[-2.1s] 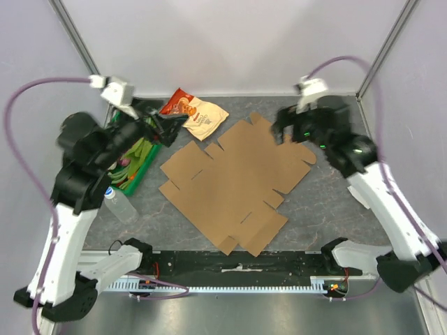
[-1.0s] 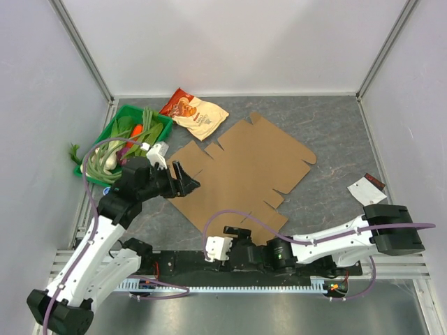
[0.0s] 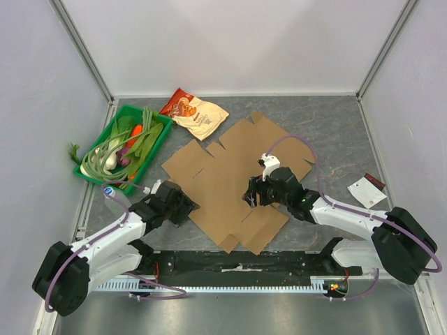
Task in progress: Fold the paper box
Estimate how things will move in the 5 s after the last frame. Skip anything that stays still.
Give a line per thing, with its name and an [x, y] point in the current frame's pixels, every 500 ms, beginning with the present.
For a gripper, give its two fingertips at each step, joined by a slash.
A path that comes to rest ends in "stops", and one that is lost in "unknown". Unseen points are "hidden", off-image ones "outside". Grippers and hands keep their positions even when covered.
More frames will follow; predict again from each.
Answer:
brown cardboard box blank: [235, 179] [239, 177] [242, 175] [241, 176] [245, 180] [256, 175] [260, 174] [262, 173] [262, 175] [263, 167] [260, 170]
robot's left gripper: [189, 217]/[197, 207] [192, 207]/[194, 205] [194, 208]/[199, 202] [196, 207]/[200, 202] [199, 205]/[199, 205] [205, 184]/[205, 184] [207, 176]/[207, 176] [206, 170]/[206, 170] [206, 164]/[206, 164] [216, 140]/[216, 140] [222, 133]/[222, 133]
robot's right gripper: [243, 197]/[256, 191] [241, 199]/[255, 192] [234, 214]/[243, 208] [230, 221]/[234, 219] [228, 221]/[235, 218] [219, 164]/[233, 148] [200, 118]/[224, 118] [210, 124]/[228, 126] [212, 122]/[235, 114] [248, 102]/[261, 75] [247, 112]/[251, 87]

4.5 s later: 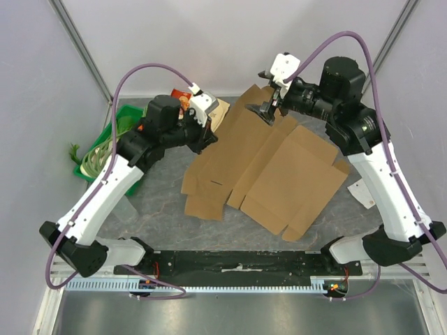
brown cardboard box blank: [263, 166] [259, 170] [255, 174] [252, 179] [253, 179] [259, 179] [260, 177] [254, 176] [242, 171] [240, 176] [236, 179]
robot's left gripper: [217, 138]/[217, 138] [222, 135]/[222, 135] [223, 139]/[223, 139] [222, 139]/[222, 139] [222, 137]/[222, 137] [171, 133]/[188, 140] [181, 147]/[191, 150] [197, 148]/[197, 148] [200, 139]/[200, 139] [198, 142]/[198, 142] [201, 145]/[201, 145]
robot's right gripper: [247, 103]/[260, 74] [247, 112]/[251, 87] [254, 117]/[258, 102] [263, 118]/[267, 105] [266, 113]/[266, 113] [279, 112]/[279, 112] [280, 110]/[280, 110] [274, 119]/[289, 95] [220, 137]/[222, 115] [217, 137]/[217, 126] [229, 137]/[230, 131]

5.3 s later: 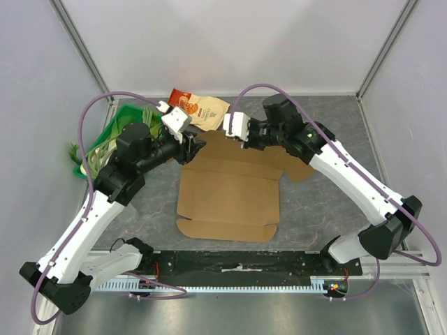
brown cardboard box blank: [234, 180] [236, 178] [235, 176] [243, 179] [250, 178] [248, 174] [246, 175] [245, 177] [248, 183] [243, 196] [246, 197]
robot's left gripper: [198, 134]/[205, 141] [199, 110]/[207, 114] [228, 134]/[228, 134] [205, 143]/[215, 146] [195, 162]/[213, 160] [196, 154]/[212, 151] [209, 138]/[222, 139] [214, 139]/[226, 143] [224, 155]/[232, 157] [213, 169]/[225, 169] [206, 145]/[220, 146]
robot's right gripper: [238, 137]/[238, 137] [248, 131]/[248, 131] [247, 131]/[247, 131] [256, 133]/[256, 133] [271, 141]/[271, 141] [276, 140]/[276, 140] [271, 140]/[271, 140] [270, 140]/[270, 140] [269, 144]/[269, 144] [259, 152]/[259, 152] [259, 150]/[259, 150]

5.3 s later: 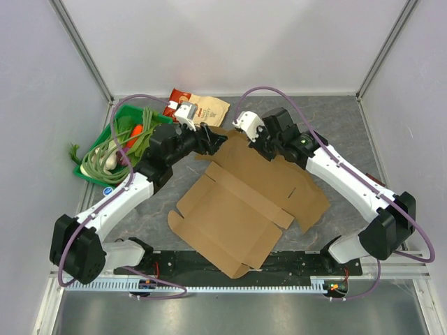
brown cardboard box blank: [248, 198] [247, 197] [245, 195] [241, 194] [241, 194] [242, 194] [244, 194] [259, 187] [272, 173] [271, 166] [269, 168]
robot's left gripper: [214, 132]/[226, 137] [230, 134]/[230, 134] [219, 133]/[219, 133] [213, 135]/[213, 135] [212, 135]/[212, 135] [213, 136]/[213, 136] [213, 138]/[213, 138] [205, 161]/[215, 161] [191, 163]/[209, 162] [194, 154]/[213, 152] [210, 146]/[210, 146]
robot's right gripper: [260, 148]/[260, 148] [259, 146]/[259, 146] [253, 134]/[276, 125] [246, 139]/[255, 155] [250, 134]/[251, 148] [254, 135]/[255, 142] [255, 140]/[255, 140] [264, 145]/[264, 145] [268, 134]/[268, 134] stops

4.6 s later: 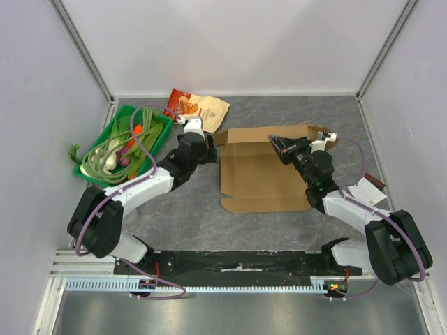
brown cardboard box blank: [270, 167] [269, 168] [271, 169] [273, 172] [276, 178] [278, 184] [273, 176] [272, 179] [277, 185] [276, 187] [264, 172]
robot's left gripper: [197, 149]/[214, 149] [212, 146]/[212, 146] [214, 151]/[214, 151] [217, 157]/[217, 157] [219, 159]/[219, 159] [226, 162]/[226, 162] [215, 158]/[215, 158] [218, 156]/[218, 156] [223, 163]/[223, 163] [222, 163]/[222, 163] [214, 150]/[214, 150]
robot's right gripper: [270, 136]/[270, 136] [270, 136]/[270, 136] [269, 131]/[269, 131] [267, 129]/[267, 129] [273, 140]/[273, 140] [273, 136]/[273, 136] [266, 132]/[266, 132] [267, 135]/[267, 135] [273, 143]/[273, 143] [273, 144]/[273, 144] [260, 131]/[260, 131]

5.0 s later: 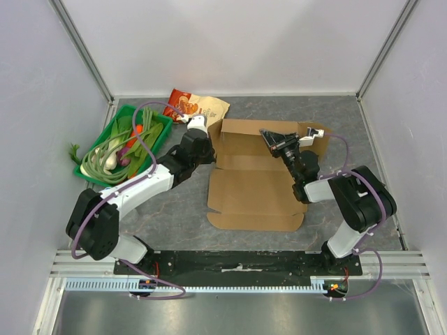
brown cardboard box blank: [264, 172] [264, 180] [266, 182] [269, 184] [270, 186] [270, 186] [270, 186] [270, 186] [271, 185] stops
robot's left gripper: [214, 150]/[214, 150] [227, 162]/[227, 162] [228, 161]/[228, 161] [229, 161]/[229, 161] [228, 161]/[228, 161] [228, 162]/[228, 162] [228, 162]/[228, 162] [229, 162]/[229, 162] [227, 164]/[235, 165] [206, 150]/[212, 150] [220, 158]/[229, 158]
robot's right gripper: [260, 131]/[260, 131] [261, 141]/[261, 141] [257, 156]/[257, 156] [260, 150]/[269, 157] [274, 143]/[283, 160] [278, 138]/[280, 154] [277, 134]/[278, 144] [276, 142]/[276, 142] stops

